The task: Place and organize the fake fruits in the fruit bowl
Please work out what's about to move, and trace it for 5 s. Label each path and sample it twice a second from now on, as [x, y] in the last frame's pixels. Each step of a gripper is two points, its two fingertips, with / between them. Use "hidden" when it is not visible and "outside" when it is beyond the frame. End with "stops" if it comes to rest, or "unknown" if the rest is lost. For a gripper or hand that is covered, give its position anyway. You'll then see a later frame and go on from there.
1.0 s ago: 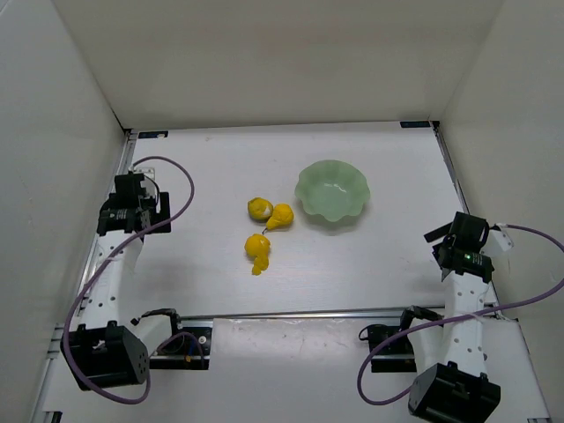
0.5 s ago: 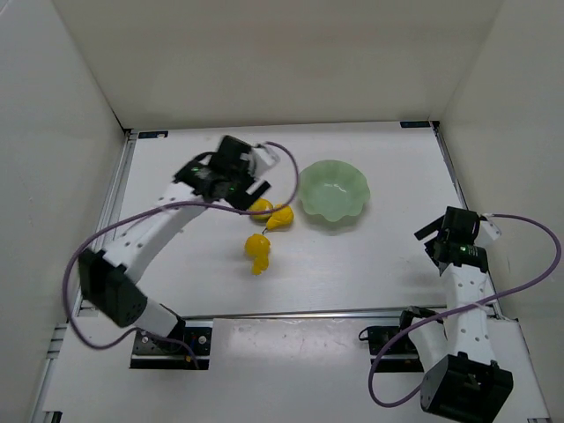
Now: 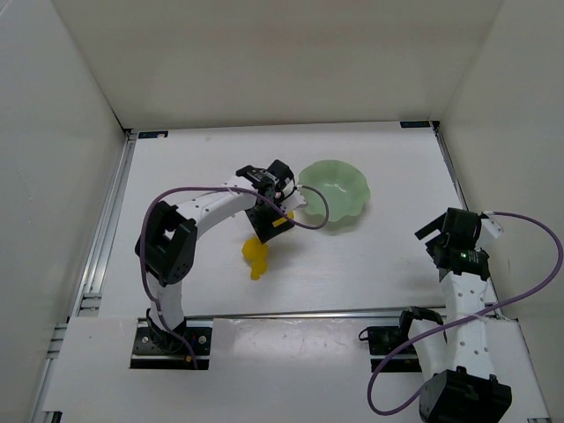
yellow fruit with lumpy neck: [256, 255] [254, 256] [255, 256] hidden [326, 183] hidden hidden [328, 179] [328, 179] hidden [328, 179]
yellow pear with stem: [280, 217] [280, 217] [280, 217] [280, 217] [280, 217] [280, 217] [280, 217] [281, 219] [275, 216] [293, 195] [329, 190]
yellow-green lemon: hidden hidden hidden [260, 209] [260, 209] [260, 209] [260, 209] [252, 206] stops
robot's left gripper: [252, 219]/[264, 242] [248, 240]/[261, 262] [251, 246]/[260, 261] [306, 175]/[317, 192] [303, 155]/[323, 175] [187, 133]/[218, 141] [154, 193]/[185, 196] [154, 197]/[184, 198] [154, 198]/[184, 199] [180, 195]/[208, 204] [238, 193]/[256, 211]
robot's right gripper: [426, 236]/[448, 262] [426, 237]/[448, 263] [427, 237]/[449, 262] [422, 236]/[445, 260] [374, 224]/[405, 231] [295, 203]/[320, 220] [276, 213]/[292, 235] [276, 209]/[288, 231] [272, 207]/[284, 222] [285, 183]/[303, 192] [342, 177]/[367, 192]

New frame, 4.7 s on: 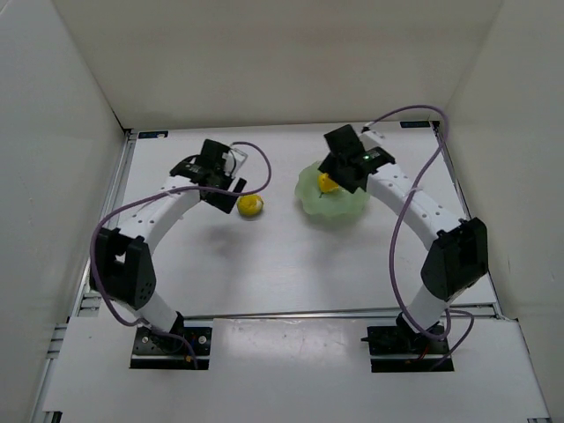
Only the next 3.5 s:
yellow pear with stem: [329, 182] [330, 195] [330, 203] [331, 204] [337, 201] [345, 197] stops
yellow-green lemon: [250, 205] [247, 203] [254, 193] [265, 180] hidden [321, 200] stops
robot's left gripper: [202, 193]/[227, 207] [242, 190]/[259, 210] [242, 198]/[252, 208] [304, 160]/[314, 174] [311, 166]/[325, 190] [158, 135]/[191, 144] [114, 234]/[146, 232] [115, 235]/[147, 230]
robot's right gripper: [326, 171]/[344, 183] [344, 174]/[370, 188] [367, 163]/[393, 181] [381, 186]/[407, 205] [404, 192]/[429, 215] [413, 201]/[437, 224] [415, 207]/[438, 231] [412, 207]/[435, 230]

